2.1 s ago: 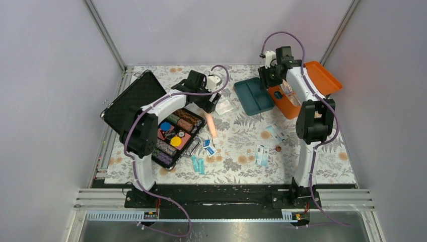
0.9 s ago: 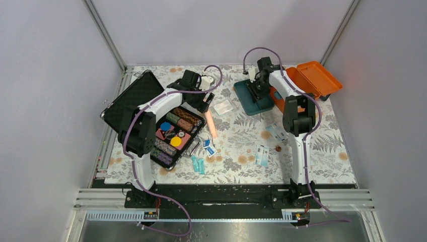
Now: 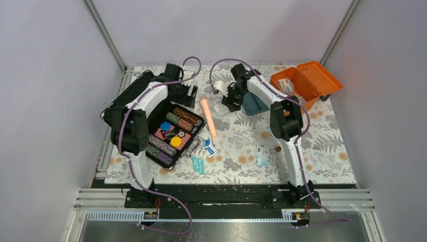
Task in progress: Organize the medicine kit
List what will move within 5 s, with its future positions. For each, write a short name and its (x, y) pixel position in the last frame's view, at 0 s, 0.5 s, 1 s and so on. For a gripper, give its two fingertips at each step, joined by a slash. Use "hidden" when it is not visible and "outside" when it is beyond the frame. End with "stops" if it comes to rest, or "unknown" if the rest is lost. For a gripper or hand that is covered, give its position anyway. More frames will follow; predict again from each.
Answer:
robot's left gripper: (181, 103)/(194, 107) (174, 96)/(188, 96) (175, 96)/(189, 96) (183, 92)/(195, 93) (212, 99)/(220, 100) (215, 104)/(222, 107) (217, 107)/(218, 107) (218, 101)/(218, 101) stops
robot's right gripper: (231, 112)/(232, 103) (228, 113)/(226, 106) (228, 115)/(228, 115) (230, 102)/(230, 101) (244, 98)/(251, 93) (243, 103)/(251, 99) (243, 106)/(251, 103) (265, 114)/(274, 111) (283, 136)/(290, 134) (280, 125)/(280, 125) (280, 125)/(280, 125)

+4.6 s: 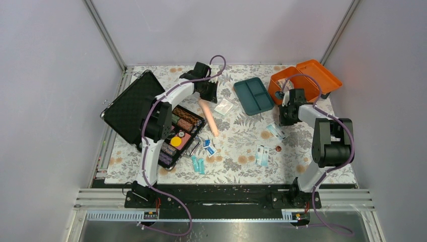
white gauze packet: (223, 107) (223, 107) (225, 107) (226, 107) (224, 109) (224, 109) (224, 109) (222, 109) (222, 104) (229, 94) (277, 80)
robot's left gripper: (216, 102)/(216, 102) (213, 101)/(220, 103) (216, 103)/(224, 106) (219, 108)/(220, 108) (217, 107)/(217, 107) (211, 99)/(222, 99) (215, 107)/(223, 105) (218, 108)/(221, 107) (217, 108)/(221, 107) (202, 91)/(213, 89) (196, 85)/(207, 85)
robot's right gripper: (281, 125)/(281, 125) (280, 125)/(281, 125) (276, 126)/(285, 126) (275, 118)/(284, 119) (260, 106)/(271, 107) (234, 101)/(243, 102) (226, 110)/(236, 111) (225, 110)/(231, 111) (229, 111)/(229, 111) (233, 94)/(233, 94) (291, 69)/(291, 69)

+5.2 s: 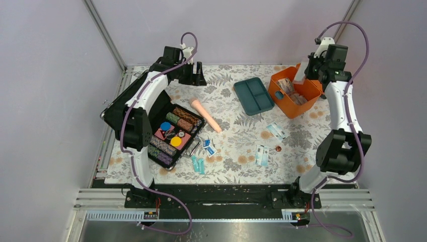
white gauze packet: (301, 73) (293, 80) (291, 83) (289, 85) (288, 86) (287, 87) (286, 87) (286, 87) (286, 87) (286, 87) hidden
robot's left gripper: (194, 82)/(206, 84) (188, 90)/(200, 92) (184, 91)/(197, 94) (185, 91)/(197, 94) (185, 92)/(197, 95) (186, 92)/(198, 94) (190, 90)/(202, 91) (192, 90)/(203, 91) (190, 91)/(202, 92) (188, 92)/(200, 94) (187, 94)/(199, 96)
robot's right gripper: (305, 71)/(305, 71) (299, 76)/(299, 76) (293, 76)/(293, 76) (293, 68)/(293, 68) (283, 80)/(283, 80) (283, 85)/(290, 90) (287, 76)/(296, 79) (269, 81)/(277, 81) (256, 87)/(264, 86) (254, 91)/(261, 89) (255, 99)/(261, 97)

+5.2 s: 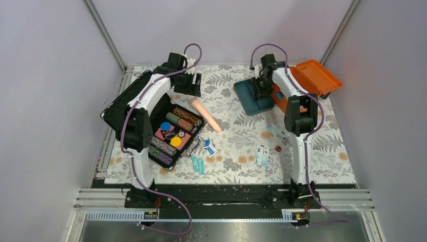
teal divided tray: (254, 96) (254, 96) (249, 95) (253, 65) (292, 69) (296, 79) (296, 82) stops
robot's right gripper: (256, 100)/(261, 99) (256, 103)/(257, 103) (253, 102)/(253, 102) (259, 73)/(259, 73) (305, 76)/(305, 76) (303, 86)/(303, 86) (303, 88)/(303, 88) (302, 90)/(302, 90) (300, 94)/(303, 92) (296, 90)/(304, 87) (275, 84)/(281, 80)

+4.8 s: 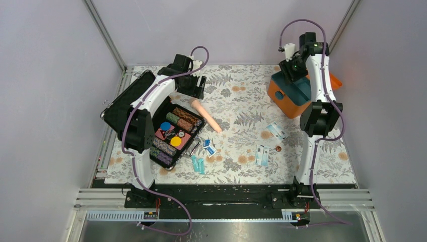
teal divided tray: (295, 85) (295, 85) (296, 85) (297, 84) (297, 84) (297, 84) (288, 86) (271, 91) (256, 95) stops
orange medicine box with hinged lid: (304, 88) (304, 88) (305, 88) (306, 88) (306, 88) (306, 88) (297, 89) (280, 92) (265, 95) stops
robot's right gripper: (285, 85)/(293, 81) (271, 87)/(275, 83) (270, 87)/(275, 84) (271, 84)/(276, 81) (274, 78)/(278, 74) (276, 82)/(280, 79) (275, 85)/(275, 85) (246, 95)/(246, 95) (246, 97)/(250, 92) (273, 128)/(278, 125) (284, 137)/(289, 133)

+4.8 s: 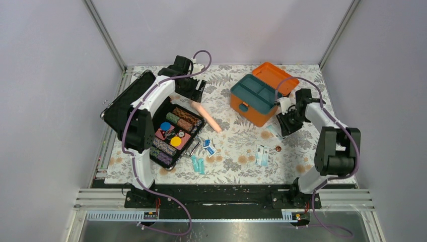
teal divided tray: (256, 94) (254, 92) (252, 91) (250, 89) (249, 89) (249, 89) (249, 88) (246, 86) stops
orange medicine box with hinged lid: (264, 94) (262, 92) (260, 91) (259, 90) (258, 90) (258, 89) (258, 89) (256, 87) stops
robot's left gripper: (188, 96)/(200, 101) (187, 95)/(199, 100) (187, 95)/(199, 100) (187, 95)/(200, 99) (195, 89)/(206, 95) (254, 104)/(259, 117) (271, 116)/(282, 127) (273, 119)/(286, 125) (266, 125)/(275, 128) (240, 129)/(250, 136) (220, 107)/(230, 118)
robot's right gripper: (282, 135)/(287, 133) (285, 134)/(288, 132) (286, 134)/(289, 132) (287, 134)/(287, 134) (282, 124)/(287, 121) (294, 124)/(305, 128) (295, 124)/(304, 127) (291, 126)/(300, 129) (289, 127)/(298, 132) (287, 127)/(295, 135) (283, 122)/(290, 131)

